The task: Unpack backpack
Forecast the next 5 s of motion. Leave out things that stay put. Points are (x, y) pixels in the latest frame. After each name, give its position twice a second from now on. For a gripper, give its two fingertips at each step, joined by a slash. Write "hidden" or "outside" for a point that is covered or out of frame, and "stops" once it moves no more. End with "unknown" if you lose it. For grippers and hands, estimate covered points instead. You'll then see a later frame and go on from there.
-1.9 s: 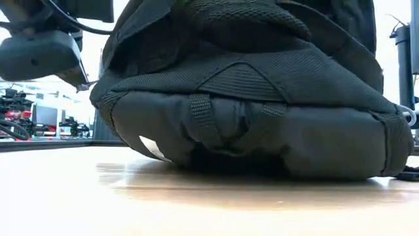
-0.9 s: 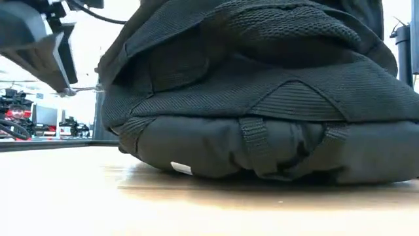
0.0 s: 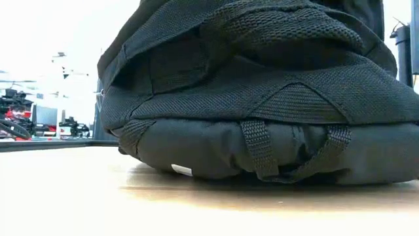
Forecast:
black backpack: (262, 85) (262, 86) (263, 88) (263, 88) (264, 90) (266, 93) (267, 94) (268, 96) (268, 94) (278, 98) (289, 100)
left gripper: outside outside outside (154, 85)/(175, 62) (154, 98)/(180, 72) (157, 111)/(193, 79) (154, 115)/(196, 82) (143, 111)/(175, 73) (154, 98)/(200, 52) (165, 127)/(219, 77) (186, 129)/(240, 76)

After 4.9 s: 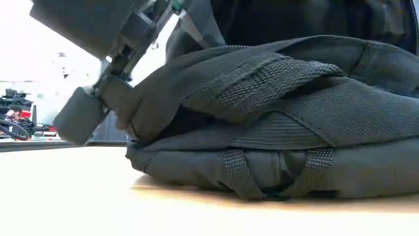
black backpack: (284, 99) (306, 102) (316, 102) (323, 103) (321, 104) (317, 104) (314, 105) (315, 105) (319, 105) (326, 108) (326, 108)
left gripper: (179, 125)/(232, 72) (213, 147)/(268, 92) (234, 146)/(293, 89) (271, 136)/(310, 78) (284, 123)/(318, 65) (292, 109)/(324, 52) (300, 95)/(329, 39) (278, 116)/(318, 61) (264, 136)/(313, 77) (299, 114)/(346, 46) (306, 111)/(343, 47)

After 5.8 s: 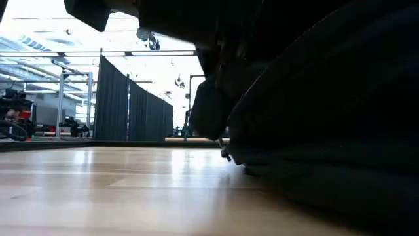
left gripper: (318, 105)/(337, 49) (321, 75)/(337, 36) (321, 79)/(337, 43) (316, 98)/(334, 59) (324, 87)/(343, 40) (330, 76)/(349, 28) (335, 66)/(352, 20) (337, 59)/(354, 15) (336, 58)/(353, 14) (331, 66)/(350, 20) (329, 68)/(349, 22)

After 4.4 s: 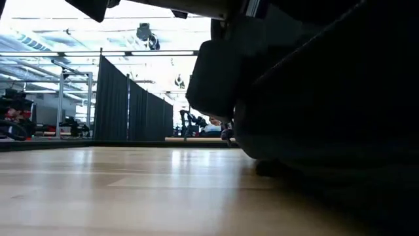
left gripper: (331, 66)/(350, 20) (331, 69)/(350, 23) (324, 62)/(344, 20) (318, 49)/(337, 13) (301, 98)/(331, 43) (300, 105)/(331, 49) (304, 144)/(340, 75) (321, 134)/(354, 69) (334, 118)/(363, 56) (334, 118)/(360, 59) (350, 66)/(363, 33)

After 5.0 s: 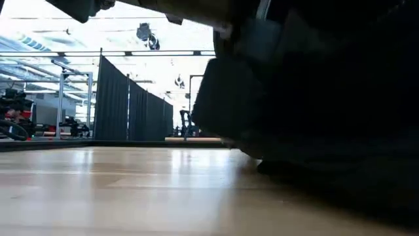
black backpack: (326, 105) (325, 102) (321, 100) (319, 100) (313, 98) (306, 98) (295, 98) stops
left gripper: (350, 66)/(363, 33) (354, 29)/(361, 10) (347, 10)/(354, 3) outside outside outside outside outside outside outside outside

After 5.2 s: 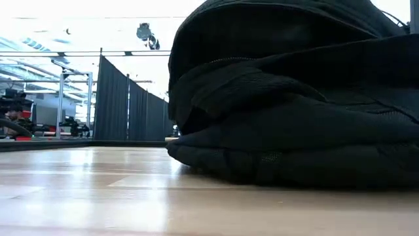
black case with colorful squares: hidden hidden hidden hidden hidden hidden (166, 1) (131, 37) (118, 81) (113, 98) (109, 113)
left gripper: outside outside outside outside outside outside outside (118, 21)/(115, 24) (103, 66)/(100, 69) (100, 86)/(98, 87) (97, 102)/(96, 102)

